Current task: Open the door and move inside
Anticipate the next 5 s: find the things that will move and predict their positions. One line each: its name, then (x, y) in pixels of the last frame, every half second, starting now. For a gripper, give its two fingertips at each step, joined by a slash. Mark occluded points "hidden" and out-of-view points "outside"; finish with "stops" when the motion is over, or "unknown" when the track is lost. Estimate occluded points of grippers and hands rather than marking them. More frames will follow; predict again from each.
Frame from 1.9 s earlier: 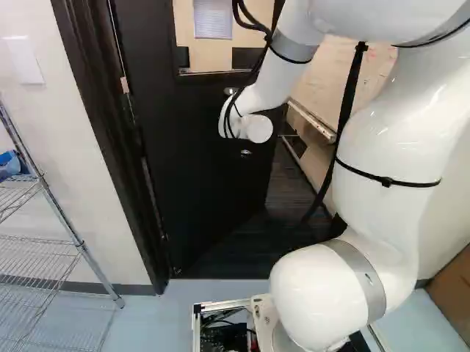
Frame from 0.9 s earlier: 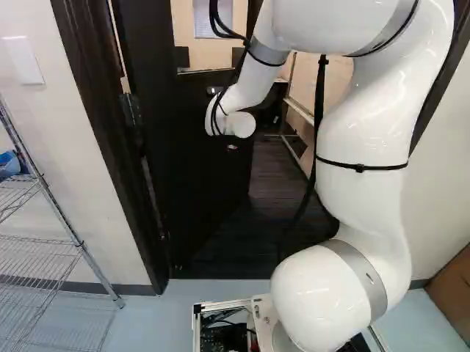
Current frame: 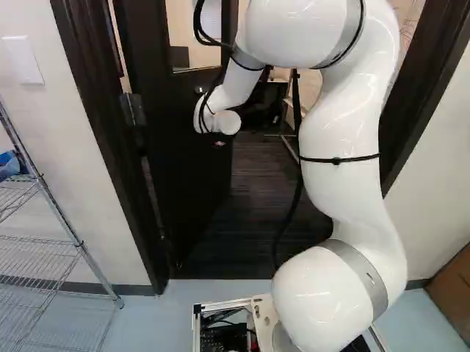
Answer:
dark door with window: (186, 116) (178, 115) (172, 115) (166, 114) (160, 114) (155, 114) stops
robot's right gripper: (193, 116)/(218, 115) (187, 115)/(212, 114) (179, 115)/(204, 112) (172, 116)/(196, 111) (168, 116)/(193, 111) (170, 116)/(194, 111) (177, 116)/(201, 111) (186, 116)/(210, 112) (195, 117)/(219, 112) (203, 117)/(227, 113) (212, 118)/(237, 115)

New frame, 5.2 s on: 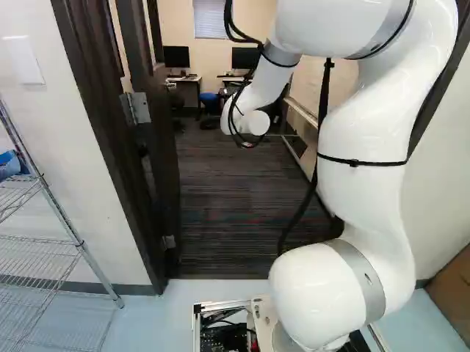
robot's right gripper: (216, 118)/(241, 115) (226, 118)/(252, 117) (231, 121)/(257, 120) (233, 122)/(259, 122) (234, 126)/(261, 126) (237, 135)/(265, 134) (240, 147)/(270, 146) (242, 156)/(274, 154) (243, 159)/(275, 158) stops

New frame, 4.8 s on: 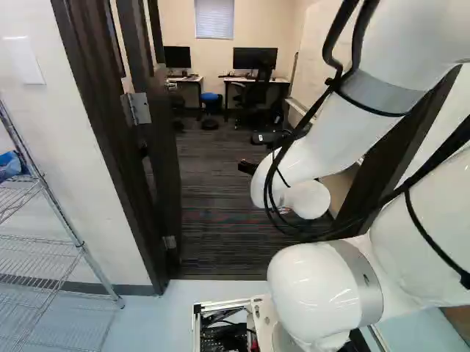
dark door with window: (156, 114) (152, 119) (146, 125) (138, 132) (128, 141) (109, 150) (85, 160) (74, 168) (65, 178) (61, 186) (56, 192)

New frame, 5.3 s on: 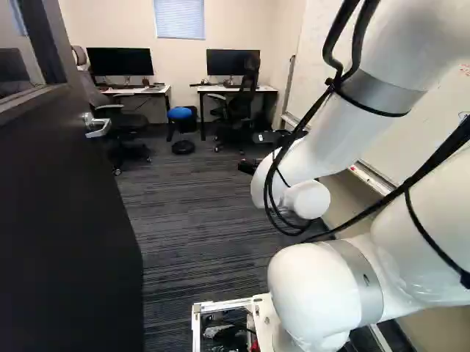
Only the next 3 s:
dark door with window: (54, 196) (48, 206) (42, 227) (40, 261) hidden hidden hidden

